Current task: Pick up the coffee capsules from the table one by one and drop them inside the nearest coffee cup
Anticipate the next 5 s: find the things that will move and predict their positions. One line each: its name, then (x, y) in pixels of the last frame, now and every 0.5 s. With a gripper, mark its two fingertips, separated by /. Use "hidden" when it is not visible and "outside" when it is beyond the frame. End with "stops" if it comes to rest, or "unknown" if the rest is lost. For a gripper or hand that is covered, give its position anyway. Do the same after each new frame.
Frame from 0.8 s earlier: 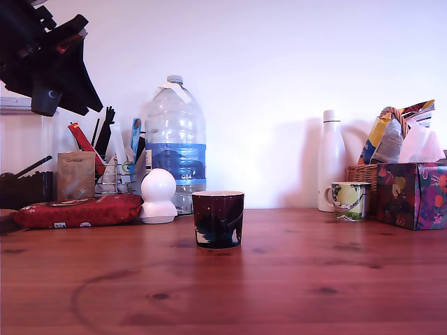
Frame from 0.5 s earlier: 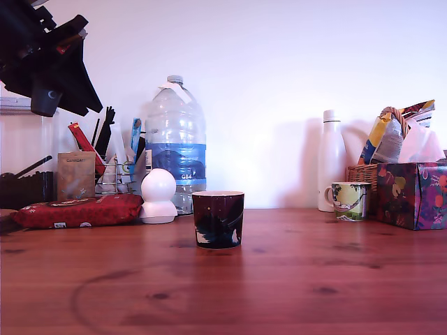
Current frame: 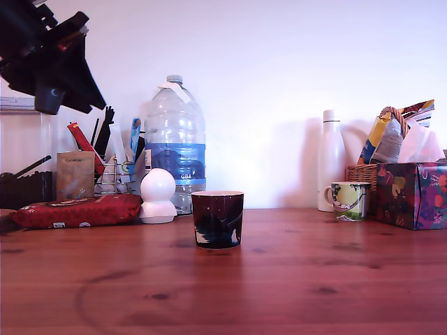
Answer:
dark coffee capsule: (50, 97) (98, 100) (145, 105) (182, 119) (203, 142) (213, 166) hidden hidden hidden hidden hidden
gripper: (94, 109)/(105, 106) (131, 114)/(142, 110) (181, 114)/(191, 110) (213, 121)/(223, 118) (231, 147)/(242, 145) (239, 179)/(249, 178) (240, 173)/(253, 171) (234, 172)/(262, 168) (235, 165)/(249, 162) (194, 123)/(194, 123) (124, 129)/(125, 129)

